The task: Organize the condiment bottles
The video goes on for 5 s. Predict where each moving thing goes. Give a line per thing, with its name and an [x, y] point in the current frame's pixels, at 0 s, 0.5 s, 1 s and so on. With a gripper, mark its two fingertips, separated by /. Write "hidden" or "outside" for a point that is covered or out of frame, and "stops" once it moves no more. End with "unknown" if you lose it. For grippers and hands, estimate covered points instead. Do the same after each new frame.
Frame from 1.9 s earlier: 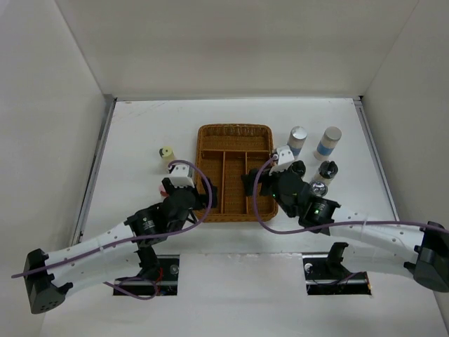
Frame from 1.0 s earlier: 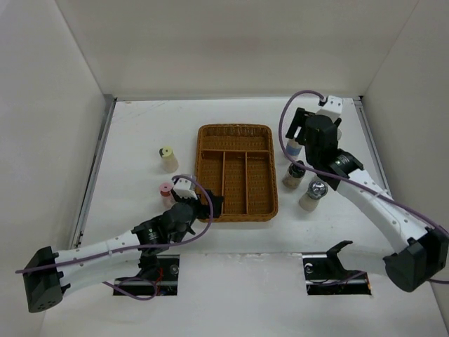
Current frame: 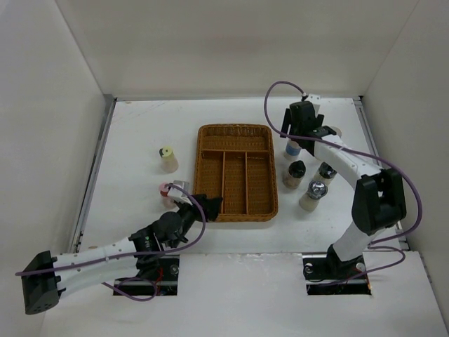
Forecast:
silver-lid bottle with blue label: [296, 143] [295, 133] [253, 133] [215, 133] stops
silver-lid bottle with blue label: [328, 143] [328, 143] [328, 143] [328, 143] [328, 143] hidden [328, 143] [327, 143] [314, 135] [253, 125] [255, 133]
robot's right gripper: [288, 131]/[308, 135] [293, 123]/[309, 126] [226, 97]/[244, 97] [208, 123]/[223, 121] [203, 125]/[225, 122] [295, 86]/[318, 93] [324, 120]/[347, 129] [322, 131]/[341, 139] [315, 120]/[332, 125] [250, 113]/[267, 112] [247, 128]/[263, 127]

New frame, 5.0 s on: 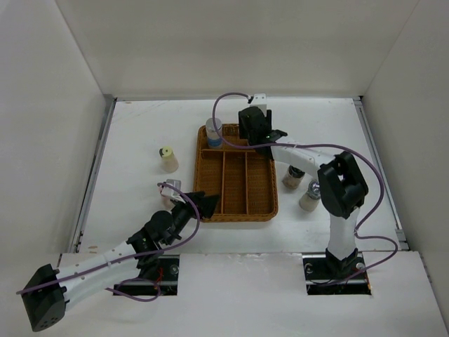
black-capped brown spice jar: [294, 175] [294, 175] [294, 175] [294, 175] [294, 175] [294, 175] [295, 174] [276, 161] [246, 155] [233, 156] [235, 158]
robot's left gripper: [204, 191]/[218, 194] [203, 191]/[217, 194] [203, 191]/[217, 194] [204, 192]/[218, 195] [220, 175]/[230, 178] [219, 173]/[227, 176] [217, 171]/[225, 174] [213, 188]/[226, 191] [198, 187]/[212, 190] stops
robot's right gripper: [247, 128]/[263, 127] [247, 127]/[267, 127] [251, 119]/[274, 119] [284, 143]/[302, 145] [290, 161]/[313, 164] [287, 162]/[308, 165] [291, 162]/[307, 164] [286, 139]/[303, 141] [233, 147]/[249, 145] [224, 144]/[239, 141] [229, 146]/[244, 144]

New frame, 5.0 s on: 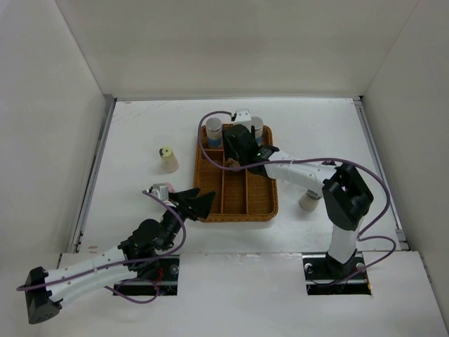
clear-topped white grinder bottle: [313, 196] [313, 196] [313, 196] [313, 196] [312, 195] [301, 187] [249, 179] [234, 173] stops
robot's right gripper: [229, 146]/[244, 144] [227, 150]/[246, 147] [269, 145]/[279, 145] [309, 180]/[335, 189] [310, 183]/[328, 189] [295, 168]/[314, 172] [238, 165]/[257, 163] [227, 164]/[244, 161] [227, 162]/[245, 160] [226, 159]/[248, 157] [300, 152]/[310, 155]

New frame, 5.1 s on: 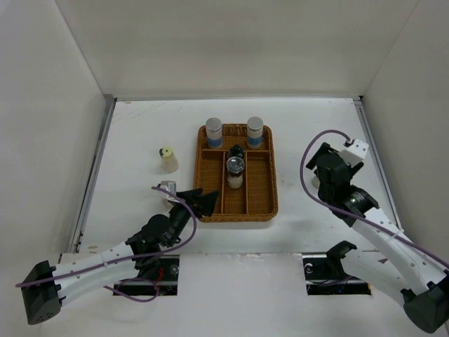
black-capped white jar: [325, 175] [325, 175] [325, 175] [261, 191] [235, 194] hidden hidden [234, 197] stops
pink-capped bottle: [168, 195] [168, 195] [168, 195] [168, 195] [168, 195] hidden hidden [168, 195] [168, 195] [169, 195] [202, 147]
robot's left gripper: [201, 188]/[217, 190] [202, 188]/[217, 190] [202, 188]/[217, 190] [202, 188]/[217, 190] [197, 187]/[213, 189] [186, 184]/[204, 183] [157, 181]/[181, 175] [150, 190]/[171, 182] [159, 190]/[175, 184] [161, 189]/[173, 185] [189, 143]/[202, 141]
robot's right gripper: [317, 154]/[338, 165] [321, 164]/[342, 175] [316, 164]/[333, 171] [256, 183]/[274, 180] [229, 189]/[247, 183] [222, 194]/[239, 187] [223, 189]/[248, 181] [244, 183]/[268, 175] [246, 181]/[271, 175] [255, 179]/[279, 174] [271, 173]/[294, 171]

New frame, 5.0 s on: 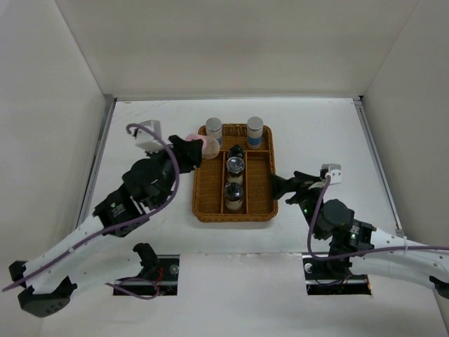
pink-capped bottle: [203, 145] hidden [259, 157] stops
robot's left gripper: [189, 143]/[202, 141] [252, 145]/[265, 147] [256, 147]/[268, 149] [254, 151]/[266, 153] [254, 150]/[268, 152] [254, 149]/[270, 151] [172, 122]/[191, 115] [149, 145]/[168, 135] [155, 155]/[173, 145] [160, 157]/[172, 150] [161, 152]/[172, 146]
robot's right gripper: [271, 173]/[294, 171] [288, 169]/[311, 171] [291, 170]/[314, 172] [291, 170]/[314, 172] [293, 170]/[315, 172] [294, 170]/[317, 172] [298, 165]/[304, 165] [295, 153]/[314, 156] stops

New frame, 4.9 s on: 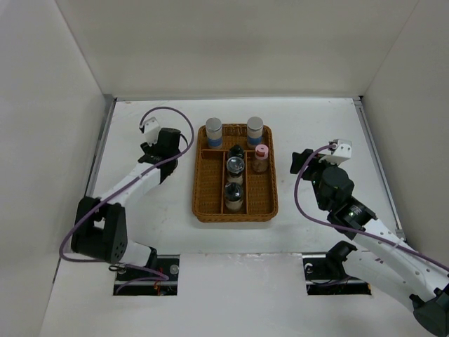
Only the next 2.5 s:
yellow-capped bottle: hidden [202, 152] hidden hidden [210, 164] [210, 164]
robot's left gripper: [159, 157]/[170, 151] [192, 154]/[205, 150] [201, 159]/[214, 157] [201, 160]/[216, 158] [196, 151]/[223, 147] [172, 170]/[197, 162]

